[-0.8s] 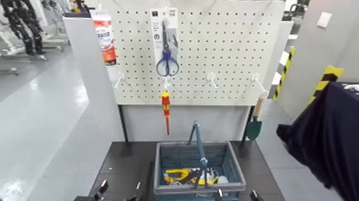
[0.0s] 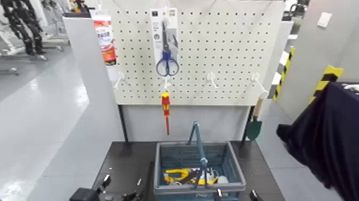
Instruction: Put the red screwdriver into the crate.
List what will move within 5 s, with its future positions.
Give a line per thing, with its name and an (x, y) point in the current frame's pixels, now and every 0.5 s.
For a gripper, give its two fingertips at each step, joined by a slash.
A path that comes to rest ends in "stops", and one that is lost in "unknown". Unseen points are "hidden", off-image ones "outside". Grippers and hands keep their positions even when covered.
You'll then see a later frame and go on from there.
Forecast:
robot's left gripper: (110, 179)/(142, 183) (114, 163)/(142, 169) (123, 148)/(149, 156) (130, 136)/(155, 145) (135, 125)/(158, 136) (140, 114)/(162, 125) (147, 105)/(167, 117) (156, 101)/(174, 114) (158, 99)/(175, 111) (166, 101)/(174, 106) (168, 101)/(172, 104)
robot's right gripper: (218, 195)/(251, 194) (217, 195)/(251, 194) (217, 195)/(250, 194) (216, 195)/(250, 194) (215, 195)/(248, 194) (214, 195)/(248, 194) (214, 194)/(247, 193) (213, 192)/(246, 191) stops

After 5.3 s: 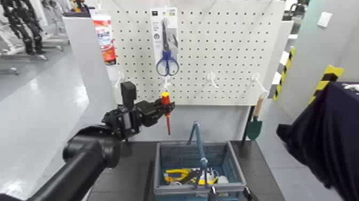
red and yellow screwdriver: (167, 110) (169, 110) (169, 109) (170, 114) (171, 125) (176, 141) (179, 154) (178, 162) (175, 168) (169, 171) (168, 172)
robot's left gripper: (169, 101)/(173, 104) (172, 103)/(175, 106) (170, 99)/(174, 101) (170, 101)/(174, 104) (173, 117)/(177, 119) (179, 132)/(183, 134) (181, 145)/(185, 146) (182, 151)/(188, 151) (165, 149)/(182, 148) (152, 137)/(173, 138) (143, 129)/(168, 133)

